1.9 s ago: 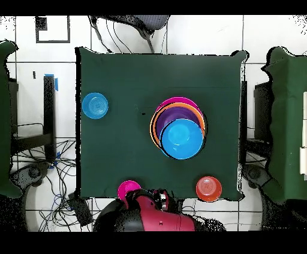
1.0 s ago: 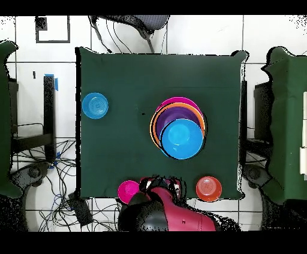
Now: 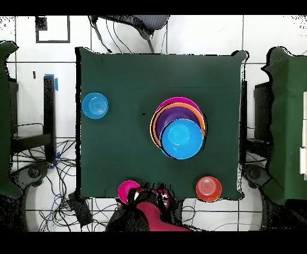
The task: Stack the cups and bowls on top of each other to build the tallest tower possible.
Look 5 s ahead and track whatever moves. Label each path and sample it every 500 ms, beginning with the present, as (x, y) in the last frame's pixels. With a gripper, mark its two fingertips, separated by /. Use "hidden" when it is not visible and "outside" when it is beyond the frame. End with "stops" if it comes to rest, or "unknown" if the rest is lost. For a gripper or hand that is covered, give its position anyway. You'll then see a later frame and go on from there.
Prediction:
robot gripper: (143, 185)/(165, 187) (135, 181)/(157, 181) (131, 189)/(153, 190) (130, 197)/(152, 198) (125, 201)/(147, 202) (116, 204)/(138, 205) (105, 201)/(127, 203) (96, 188)/(118, 190) (92, 172)/(114, 174) (91, 156)/(113, 158) (90, 141)/(113, 143)

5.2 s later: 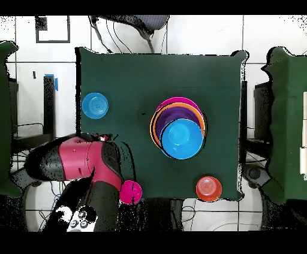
robot gripper: (90, 136)/(112, 137) (89, 120)/(112, 121) (94, 110)/(116, 110) (98, 107)/(119, 107) (99, 108)/(119, 108) (96, 110)/(117, 109) (92, 111)/(112, 110) (91, 110)/(110, 109) (93, 109)/(111, 109) (91, 104)/(109, 103) (94, 104)/(112, 104)

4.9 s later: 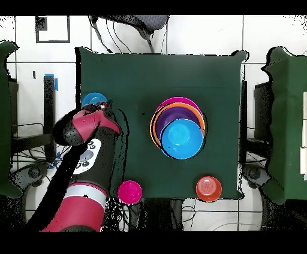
robot gripper: (93, 104)/(111, 103) (99, 106)/(117, 105) (103, 109)/(120, 108) (104, 110)/(121, 109) (103, 111)/(120, 110) (100, 110)/(118, 109) (99, 108)/(117, 107) (97, 108)/(115, 107) (98, 109)/(115, 108) (99, 111)/(115, 110) (101, 113)/(117, 113)

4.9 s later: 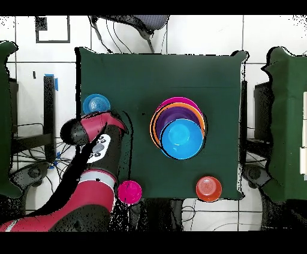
small blue cup: (97, 106) (98, 110) (98, 107) (94, 107) (93, 111) (92, 113) (83, 117) (87, 110) hidden (89, 105) (78, 108)
robot gripper: (101, 113)/(117, 112) (102, 115)/(118, 114) (105, 114)/(114, 114) (103, 113)/(108, 113) (102, 112)/(106, 113) (101, 114)/(105, 115) (94, 117)/(98, 118) (98, 110)/(102, 110) (108, 103)/(112, 103) (106, 103)/(111, 103) (91, 107)/(96, 107)

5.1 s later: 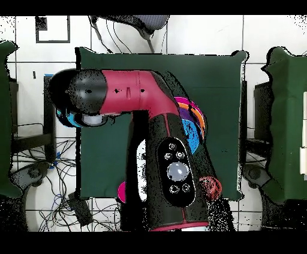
small blue cup: (76, 108) (74, 104) (89, 95) (107, 88) (121, 85) (144, 86) (180, 92) (218, 110) (242, 132) (247, 142) (248, 141)
robot gripper: (90, 107)/(94, 107) (89, 103)/(94, 103) (104, 94)/(108, 93) (122, 86)/(127, 86) (136, 83)/(142, 83) (160, 84)/(165, 84) (199, 90)/(205, 90) (239, 110)/(246, 110) (265, 134)/(272, 135) (270, 144)/(277, 145) (271, 143)/(278, 144)

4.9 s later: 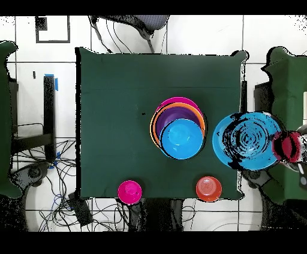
small blue cup: (248, 140) (255, 151) (257, 168) (248, 179) (247, 178) (246, 181) (251, 185) (255, 187) (250, 183) (248, 185) (244, 182)
robot gripper: (271, 142)/(278, 143) (276, 150)/(283, 151) (278, 165)/(285, 167) (269, 174)/(275, 177) (267, 173)/(274, 176) (267, 176)/(273, 179) (271, 181)/(277, 184) (274, 183)/(281, 186) (270, 179)/(276, 182) (268, 180)/(274, 184) (264, 177)/(270, 181)

